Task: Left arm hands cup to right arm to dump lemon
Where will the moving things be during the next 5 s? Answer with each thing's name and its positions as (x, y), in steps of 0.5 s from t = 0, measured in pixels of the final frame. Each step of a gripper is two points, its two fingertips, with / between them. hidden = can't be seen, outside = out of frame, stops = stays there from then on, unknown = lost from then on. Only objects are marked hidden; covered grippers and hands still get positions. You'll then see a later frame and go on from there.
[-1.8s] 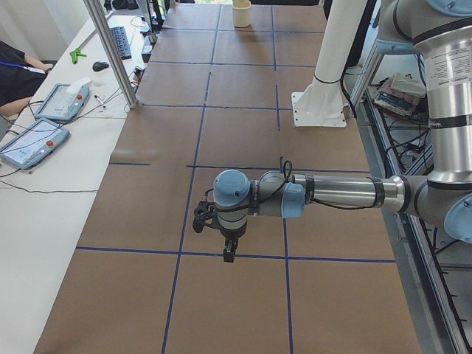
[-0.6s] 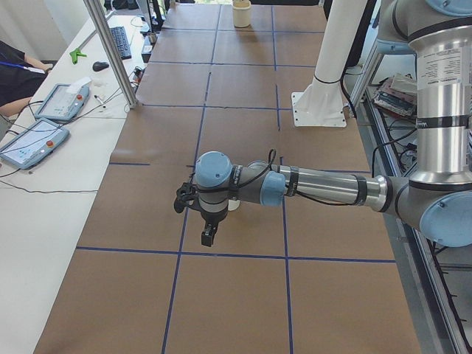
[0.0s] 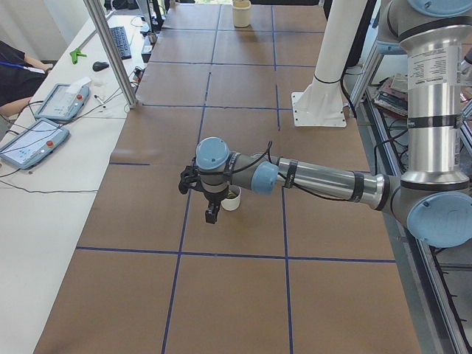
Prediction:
white mug: (229, 199) (229, 199) (229, 199) (229, 199) (229, 198) (229, 197) (214, 176) (211, 153) (210, 130) (210, 112) (212, 104)
robot's left gripper: (214, 219)/(221, 196) (223, 209)/(226, 189) (229, 209)/(231, 190) (231, 211)/(233, 192) (231, 205)/(232, 200) (230, 200)/(230, 199) (219, 181)/(219, 181) (210, 150)/(210, 149) (214, 125)/(214, 124) (217, 109)/(217, 108) (217, 100)/(217, 100)
robot's right gripper: (244, 2)/outside (244, 2)/outside (244, 2)/outside (244, 2)/outside (244, 2)/outside (243, 2)/outside (238, 1)/outside (231, 8)/(224, 3) (225, 23)/(215, 20) (218, 41)/(206, 37) (224, 66)/(211, 60)

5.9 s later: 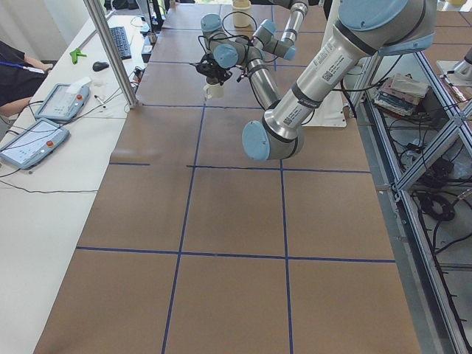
white mug: (215, 91) (219, 87) (223, 82) (226, 80) (228, 79) (230, 78) (229, 74) (224, 67) (219, 59) (219, 46) (228, 25)
robot's left gripper: (222, 85)/(221, 85) (229, 80)/(228, 80) (232, 77)/(231, 77) (236, 75)/(235, 74) (239, 73)/(239, 73) (241, 73)/(240, 72) (242, 74)/(232, 68) (237, 91)/(225, 80) (230, 125)/(227, 110) (220, 145)/(225, 130) (220, 145)/(223, 130)
robot's right gripper: (237, 81)/(225, 74) (237, 82)/(225, 74) (237, 82)/(225, 74) (237, 81)/(225, 74) (237, 81)/(225, 74) (237, 82)/(225, 74) (237, 83)/(226, 76) (235, 82)/(224, 75) (224, 76)/(216, 68) (220, 56)/(215, 49) (231, 32)/(226, 26)

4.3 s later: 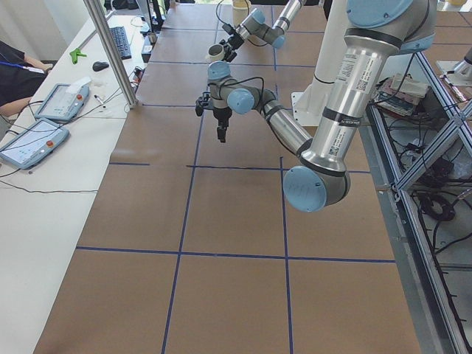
white mug: (216, 54) (224, 31) (235, 16) (240, 9) (243, 5) (245, 2) hidden hidden hidden hidden hidden
robot's right gripper: (220, 65)/(214, 58) (226, 40)/(221, 33) (238, 23)/(233, 18) (247, 17)/(243, 14) (252, 8)/(249, 9) (247, 2)/(247, 8) outside/(241, 5) outside outside outside outside

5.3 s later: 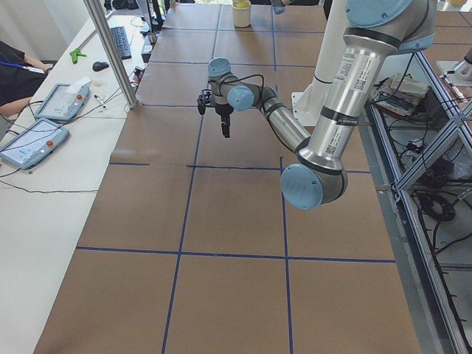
white mug: hidden hidden hidden hidden hidden hidden hidden (231, 1) (215, 4) (199, 20) (200, 42)
robot's left gripper: (227, 137)/(228, 122) (227, 137)/(228, 122) (227, 137)/(228, 122) (228, 136)/(228, 121) (228, 136)/(228, 121) (228, 136)/(228, 121) (228, 136)/(228, 121) (228, 137)/(228, 122) (227, 136)/(228, 121) (226, 128)/(227, 113) (227, 126)/(226, 111)
robot's right gripper: outside outside outside outside outside outside (239, 0)/(235, 0) (234, 4)/(228, 0) (218, 7)/(212, 2) (204, 28)/(197, 23) (201, 60)/(195, 53)

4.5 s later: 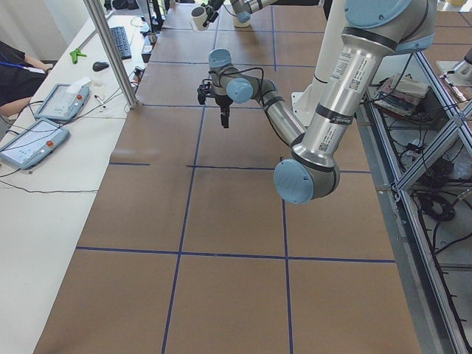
white mug: (199, 18) (200, 41) (200, 63) (206, 76) (212, 87) (214, 90) stops
robot's left gripper: (226, 128)/(227, 113) (227, 126)/(226, 111) (223, 114)/(219, 100) (222, 100)/(216, 87) (220, 95)/(213, 82) (221, 96)/(215, 84) (223, 94)/(217, 82) (223, 93)/(218, 84) (224, 93)/(221, 87) stops
robot's right gripper: (204, 26)/(197, 21) (201, 59)/(195, 52) (202, 77)/(196, 68) (208, 87)/(203, 77) (217, 93)/(211, 84) (220, 96)/(214, 86) stops

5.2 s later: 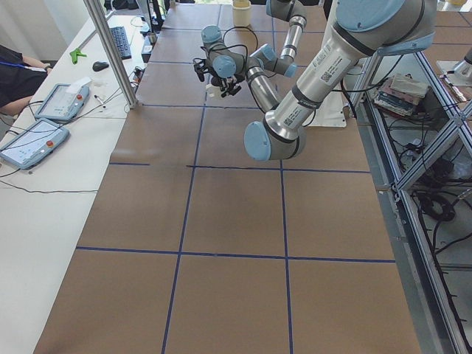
white mug: (215, 91) (215, 91) (215, 91) (212, 93) (209, 96) (201, 117) (196, 137) (210, 155) (218, 169) (221, 180) (219, 187)
robot's left gripper: (223, 91)/(223, 91) (223, 91)/(223, 90) (223, 90)/(223, 90) (222, 92)/(222, 92) (214, 95)/(214, 95) (197, 116)/(197, 115) (197, 139)/(197, 139) (210, 159)/(210, 159) (220, 175)/(220, 175) (222, 183)/(222, 183) (219, 193)/(219, 193)
robot's right gripper: (221, 96)/(214, 85) (222, 97)/(215, 86) (222, 97)/(215, 86) (222, 97)/(215, 86) (223, 97)/(216, 86) (223, 96)/(216, 85) (218, 92)/(211, 81) (205, 85)/(200, 75) (201, 59)/(197, 51) (205, 34)/(201, 26) (214, 24)/(210, 18)

